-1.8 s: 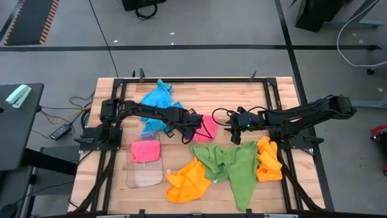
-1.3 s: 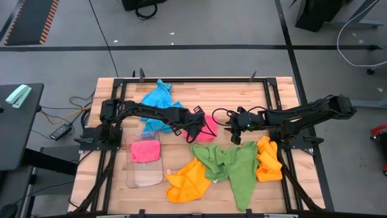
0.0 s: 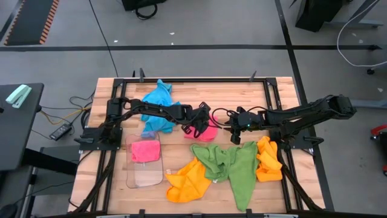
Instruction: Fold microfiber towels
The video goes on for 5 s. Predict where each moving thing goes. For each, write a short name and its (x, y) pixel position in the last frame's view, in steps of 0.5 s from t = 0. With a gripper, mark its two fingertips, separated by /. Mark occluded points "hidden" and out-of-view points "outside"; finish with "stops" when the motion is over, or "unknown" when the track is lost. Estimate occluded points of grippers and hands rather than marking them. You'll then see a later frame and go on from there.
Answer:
robot's left gripper: (203, 118)/(202, 118) (203, 119)/(202, 120) (206, 116)/(201, 122) (200, 117)/(198, 123) (194, 121)/(192, 125) (200, 120)/(198, 125) (212, 123)/(210, 129) (217, 127)/(215, 130) (215, 135)/(214, 142) stops
robot's right gripper: (224, 128)/(225, 123) (223, 128)/(225, 123) (224, 128)/(225, 123) (223, 128)/(224, 123) (223, 128)/(224, 123) (219, 128)/(220, 123) (225, 132)/(226, 127) (232, 130)/(233, 126) (231, 128)/(233, 124) stops

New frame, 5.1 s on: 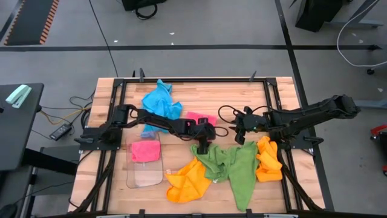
pink microfiber towel: (200, 125) (200, 125) (200, 127) (200, 129) (198, 132) stops
robot's left gripper: (211, 135)/(211, 143) (211, 134)/(210, 141) (208, 137)/(208, 137) (206, 148)/(206, 148) (202, 152)/(202, 152) (202, 152)/(202, 152) (202, 152)/(202, 152) (202, 152)/(202, 152) (201, 151)/(201, 152) (203, 153)/(202, 154) (200, 149)/(200, 149)
robot's right gripper: (229, 127)/(231, 122) (229, 127)/(230, 123) (229, 128)/(230, 123) (217, 130)/(217, 125) (208, 131)/(208, 126) (199, 136)/(197, 132) (196, 131)/(195, 128) (198, 133)/(197, 131) (202, 141)/(200, 138) (199, 137)/(198, 134) (206, 141)/(204, 138)

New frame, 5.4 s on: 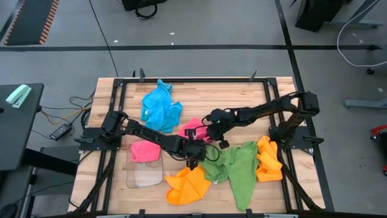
robot's left gripper: (198, 146)/(198, 146) (197, 146)/(197, 146) (197, 145)/(197, 146) (197, 143)/(197, 143) (197, 141)/(197, 142) (196, 142)/(197, 142) (190, 145)/(191, 149) (181, 143)/(182, 145) (179, 141)/(179, 141) (185, 139)/(185, 139) (191, 142)/(191, 143)
robot's right gripper: (207, 140)/(205, 137) (204, 145)/(201, 137) (204, 147)/(201, 138) (203, 147)/(201, 138) (202, 144)/(201, 136) (202, 142)/(201, 139) (204, 143)/(203, 142) (203, 144)/(203, 142) (205, 143)/(204, 142) (209, 146)/(208, 145) (208, 149)/(207, 147)

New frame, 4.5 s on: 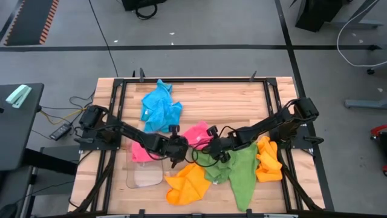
robot's left gripper: (185, 139)/(185, 139) (191, 142)/(191, 143) (192, 143)/(192, 143) (191, 143)/(191, 144) (190, 143)/(190, 144) stops
robot's right gripper: (209, 146)/(208, 145) (208, 149)/(207, 147) (202, 144)/(201, 143) (199, 140)/(198, 138) (195, 140)/(194, 138) (196, 138)/(195, 136) (196, 137)/(194, 132) (194, 135)/(191, 128) (194, 136)/(191, 129) (192, 134)/(189, 127) (191, 131)/(189, 124)

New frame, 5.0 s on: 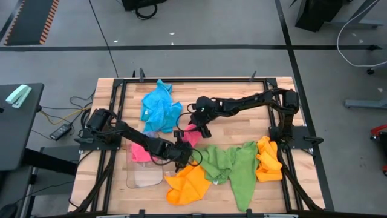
robot's left gripper: (189, 146)/(189, 146) (189, 146)/(189, 147) (189, 150)/(189, 151) (194, 144)/(194, 145) (195, 140)/(196, 144) (184, 138)/(186, 142) stops
robot's right gripper: (191, 131)/(189, 124) (192, 132)/(190, 126) (192, 134)/(190, 127) (192, 134)/(190, 128) (192, 135)/(191, 128) (193, 136)/(191, 130) (195, 124)/(193, 116) (196, 140)/(193, 132) (196, 127)/(193, 119) (195, 125)/(193, 118) (191, 131)/(190, 123)

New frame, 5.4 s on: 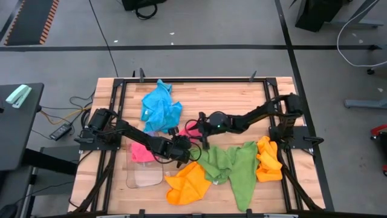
robot's left gripper: (186, 139)/(187, 142) (186, 140)/(187, 143) (186, 142)/(186, 145) (186, 137)/(184, 146) (187, 131)/(183, 140) (187, 129)/(183, 137) (185, 133)/(184, 134) (184, 136)/(184, 137) (187, 135)/(187, 137) stops
robot's right gripper: (189, 136)/(189, 129) (193, 131)/(194, 125) (195, 129)/(196, 123) (195, 129)/(196, 123) (195, 130)/(196, 124) (195, 130)/(196, 124) (195, 131)/(196, 125) (194, 133)/(194, 126) (194, 140)/(193, 129) (197, 135)/(195, 126) (197, 131)/(196, 129)

